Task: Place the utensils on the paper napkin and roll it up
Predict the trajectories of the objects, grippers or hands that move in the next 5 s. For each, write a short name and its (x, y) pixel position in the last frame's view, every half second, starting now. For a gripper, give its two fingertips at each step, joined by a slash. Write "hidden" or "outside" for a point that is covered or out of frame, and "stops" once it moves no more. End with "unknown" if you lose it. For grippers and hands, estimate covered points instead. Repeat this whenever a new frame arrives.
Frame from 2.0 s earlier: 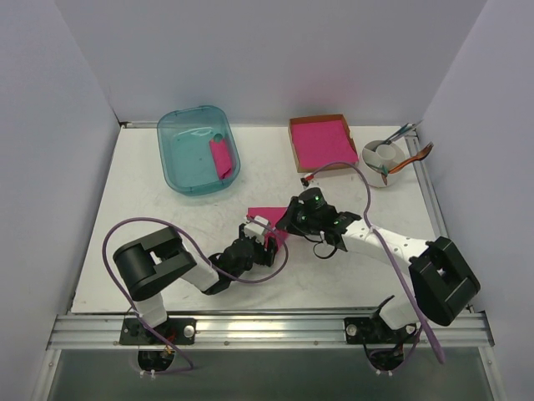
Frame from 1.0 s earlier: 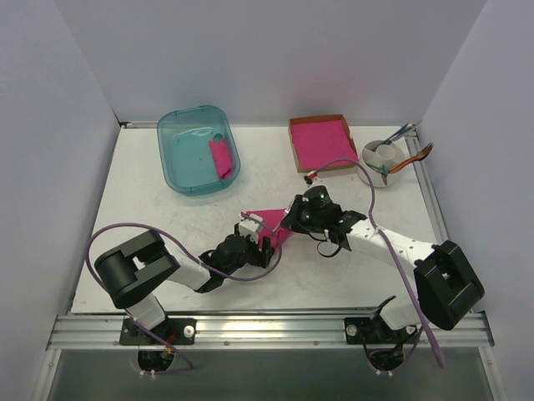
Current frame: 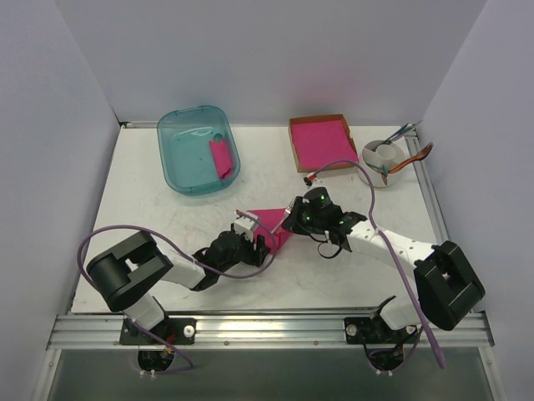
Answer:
pink paper napkin: (269, 229) (270, 228) (271, 227) (272, 226) (272, 226) (272, 226) (273, 226) (276, 226) (279, 226) stops
robot's left gripper: (255, 241)/(270, 249) (258, 239)/(272, 247) (258, 239)/(273, 247) (260, 239)/(274, 247) (261, 239)/(275, 247) (258, 241)/(273, 249) (255, 235)/(271, 244) (261, 232)/(277, 240) stops
robot's right gripper: (283, 225)/(286, 225) (278, 222)/(280, 222) (273, 220)/(275, 221) (270, 222)/(272, 222) (267, 222)/(270, 222) (270, 225)/(273, 226) (270, 223)/(273, 223) (269, 223)/(272, 223) (269, 222)/(272, 222) (264, 215)/(275, 217) (283, 209)/(293, 212)

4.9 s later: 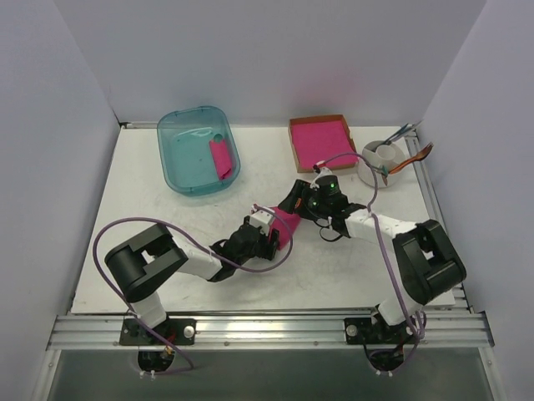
robot's right gripper: (279, 206)/(294, 210) (286, 233)/(288, 233) (277, 237)/(279, 237) (281, 239)/(283, 240) (280, 248)/(282, 249) (282, 249)/(284, 249) (277, 217)/(288, 220) (274, 219)/(285, 222) (273, 220)/(281, 223) (275, 219)/(277, 219) (272, 214)/(282, 217)

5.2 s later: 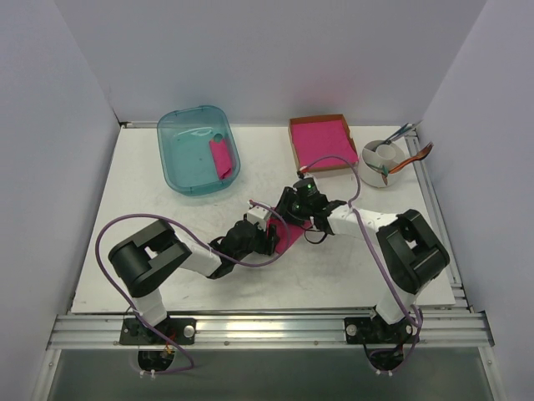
robot's right gripper: (271, 216)/(280, 219) (267, 219)/(276, 222) (274, 220)/(276, 220) (277, 214)/(279, 215) (275, 213)/(278, 214) (272, 213)/(274, 214) (271, 212)/(273, 213) (268, 212)/(271, 213) (268, 212)/(272, 213) (280, 196)/(293, 201) (300, 222)/(302, 223)

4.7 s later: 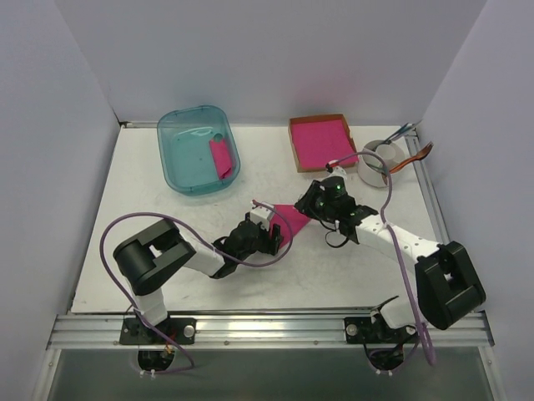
pink paper napkin: (285, 223) (283, 223) (283, 223) (281, 223) (280, 224) (277, 224) (275, 224) (275, 225) (273, 225) (272, 225) (267, 227)
robot's left gripper: (267, 231)/(283, 238) (267, 231)/(283, 238) (267, 231)/(283, 239) (266, 235)/(283, 244) (253, 227)/(272, 234) (253, 212)/(273, 219) (252, 218)/(271, 225) (252, 218)/(271, 225) (249, 215)/(269, 222) (222, 199)/(247, 205) (212, 214)/(235, 212)
robot's right gripper: (295, 205)/(300, 207) (298, 223)/(300, 224) (297, 229)/(299, 229) (298, 228)/(301, 229) (297, 228)/(299, 229) (294, 226)/(297, 227) (290, 222)/(292, 223) (278, 219)/(280, 219) (273, 223)/(275, 223) (273, 223)/(275, 223) (267, 223)/(269, 224)

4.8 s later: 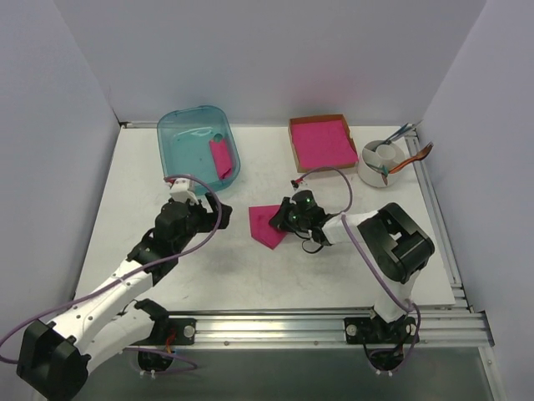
pink paper napkin: (269, 225) (263, 233) (260, 239) (259, 241) (260, 242) (261, 243) (262, 244) (266, 245) stops
robot's left gripper: (207, 209)/(230, 207) (218, 223)/(241, 221) (231, 229)/(249, 226) (236, 225)/(247, 223) (242, 224)/(242, 224) (250, 219)/(250, 219) (258, 225)/(258, 225) (259, 224)/(259, 224) (260, 225)/(260, 225) (261, 226)/(261, 226) (256, 225)/(256, 225)
robot's right gripper: (270, 223)/(272, 223) (263, 230)/(265, 230) (261, 239)/(263, 239) (260, 240)/(262, 240) (260, 240)/(262, 240) (260, 240)/(262, 240) (259, 240)/(261, 241) (261, 241)/(263, 242) (266, 245)/(268, 246) stops

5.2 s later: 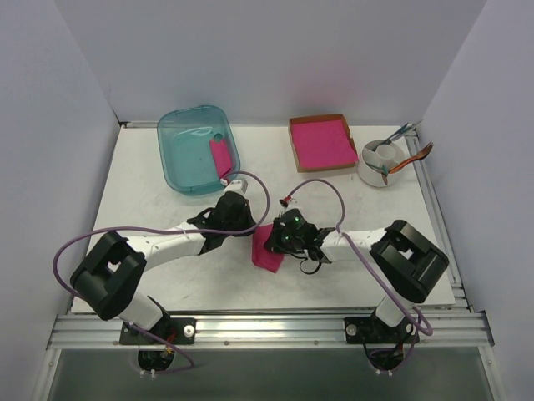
robot's left gripper: (256, 225)/(256, 225) (257, 226)/(257, 226) (263, 228)/(263, 228) (273, 230)/(273, 230) (278, 234)/(278, 234) (279, 236)/(279, 236) (286, 241)/(286, 241) (287, 242)/(287, 242) (288, 242)/(288, 242) (283, 240)/(293, 242) (272, 241)/(282, 244)
robot's right gripper: (265, 245)/(267, 246) (271, 244)/(273, 244) (271, 246)/(274, 246) (271, 246)/(273, 246) (273, 244)/(275, 245) (285, 234)/(287, 235) (291, 229)/(300, 234) (283, 236)/(291, 242) (279, 236)/(283, 241) stops

